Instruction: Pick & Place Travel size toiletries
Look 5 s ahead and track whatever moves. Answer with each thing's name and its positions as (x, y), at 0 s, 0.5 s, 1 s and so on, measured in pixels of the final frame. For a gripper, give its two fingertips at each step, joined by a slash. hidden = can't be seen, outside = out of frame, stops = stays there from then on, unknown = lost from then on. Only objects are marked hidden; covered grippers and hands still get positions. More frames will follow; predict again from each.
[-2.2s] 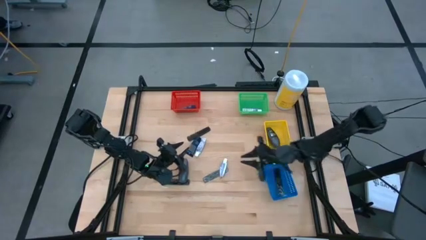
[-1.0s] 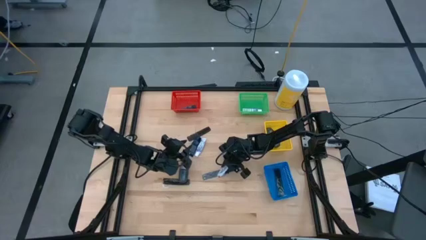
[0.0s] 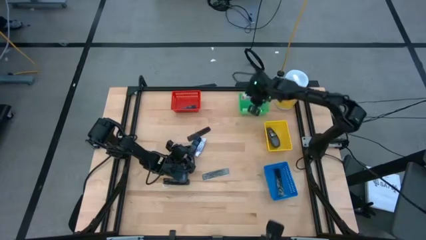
robot's left gripper: (192, 146)/(196, 150) (192, 146)/(196, 151) (195, 149)/(199, 153) (192, 140)/(196, 146) (184, 121)/(189, 126) (179, 118)/(184, 122) (186, 140)/(193, 147) (190, 137)/(198, 142) (192, 139)/(197, 142) (190, 128)/(194, 132) (185, 100)/(186, 104)
robot's right gripper: (250, 99)/(251, 98) (252, 105)/(253, 103) (252, 105)/(253, 99) (241, 121)/(243, 113) (229, 146)/(230, 140) (221, 146)/(222, 140) stops

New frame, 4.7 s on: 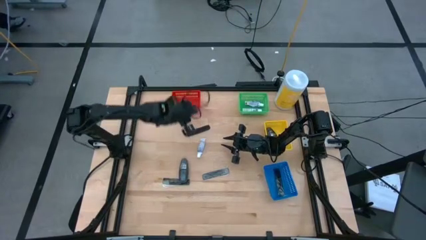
robot's left gripper: (187, 111)/(190, 115) (187, 95)/(188, 100) (188, 97)/(189, 102) (184, 89)/(187, 99) (186, 99)/(193, 110) (194, 126)/(201, 137) (181, 156)/(188, 165) (176, 168)/(184, 173) (176, 172)/(186, 177) (177, 175)/(187, 179) (179, 169)/(189, 173)
robot's right gripper: (221, 144)/(222, 139) (221, 144)/(222, 138) (221, 144)/(222, 138) (221, 144)/(222, 138) (221, 144)/(222, 138) (221, 145)/(221, 137) (225, 156)/(224, 142) stops

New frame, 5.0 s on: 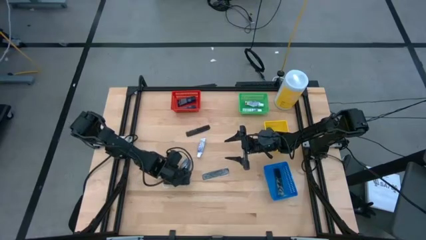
small grey bottle: (184, 168) (186, 167) (196, 161) (212, 149) (216, 142) (216, 142) (215, 143) (225, 160) stops
robot's left gripper: (179, 169)/(189, 173) (181, 170)/(187, 173) (191, 161)/(196, 167) (212, 146)/(215, 153) (214, 140)/(216, 147) (213, 139)/(215, 146) (213, 137)/(215, 144) (214, 131)/(216, 141) (205, 135)/(210, 146) (201, 142)/(207, 153) (204, 143)/(210, 153)
robot's right gripper: (225, 157)/(224, 141) (225, 157)/(224, 141) (226, 159)/(225, 144) (217, 157)/(216, 142) (215, 152)/(214, 137) (214, 148)/(213, 136) (214, 144)/(214, 141) (216, 144)/(216, 144) (221, 160)/(219, 157) (227, 171)/(218, 159) (225, 174)/(216, 163)

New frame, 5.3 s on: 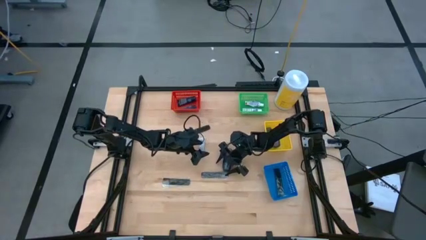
small grey bottle: (227, 163) (230, 157) (236, 147) hidden (281, 136) stops
grey wrapped comb: (214, 175) (219, 166) (223, 159) stops
robot's left gripper: (204, 143)/(210, 153) (204, 143)/(210, 153) (203, 141)/(209, 152) (197, 129)/(207, 139) (196, 130)/(206, 140) (196, 130)/(206, 140) (197, 131)/(206, 141) (199, 134)/(207, 145) (192, 152)/(200, 164) (191, 149)/(201, 158) (204, 146)/(212, 154)
robot's right gripper: (225, 173)/(217, 162) (227, 166)/(221, 156) (232, 151)/(229, 144) (259, 131)/(264, 125) (271, 129)/(278, 125) (269, 127)/(277, 123) (255, 121)/(263, 113) (236, 154)/(236, 142) (223, 169)/(223, 157) (218, 170)/(218, 159) (219, 172)/(219, 160)

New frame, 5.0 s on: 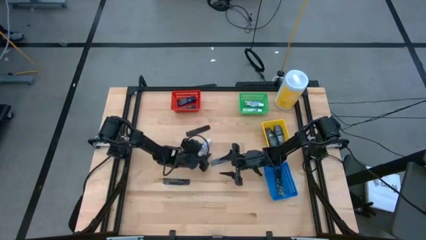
white toothpaste tube: (205, 147) (208, 148) (214, 152) (220, 155) (226, 159) (237, 135) (249, 111) (253, 103) (251, 104) stops
robot's left gripper: (204, 146)/(212, 154) (209, 147)/(211, 150) (223, 158)/(223, 161) (227, 157)/(228, 160) (228, 147)/(228, 156) (211, 134)/(216, 147) (207, 138)/(214, 149) stops
robot's right gripper: (219, 172)/(219, 160) (228, 166)/(229, 154) (227, 162)/(225, 151) (226, 159)/(225, 155) (230, 163)/(229, 163) (236, 156)/(236, 155) (251, 114)/(251, 113) (255, 102)/(255, 102) (252, 103)/(252, 102) (250, 100)/(253, 94) (251, 95)/(254, 87)

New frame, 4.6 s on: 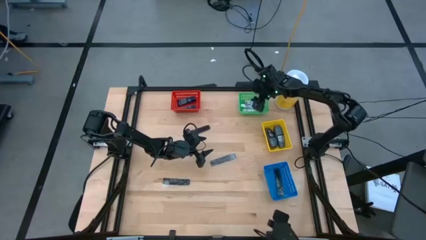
robot's left gripper: (208, 138)/(214, 149) (208, 138)/(214, 149) (208, 138)/(214, 149) (208, 138)/(214, 149) (208, 139)/(214, 151) (211, 144)/(215, 154) (215, 158)/(215, 159) (222, 156)/(222, 157) stops
robot's right gripper: (251, 99)/(254, 92) (250, 95)/(253, 88) (241, 114)/(242, 106) (232, 139)/(232, 130) (232, 167)/(230, 158) (227, 171)/(225, 160) (224, 171)/(222, 160) (230, 165)/(229, 155) (227, 161)/(225, 151) (225, 155)/(223, 146) (226, 155)/(225, 145)

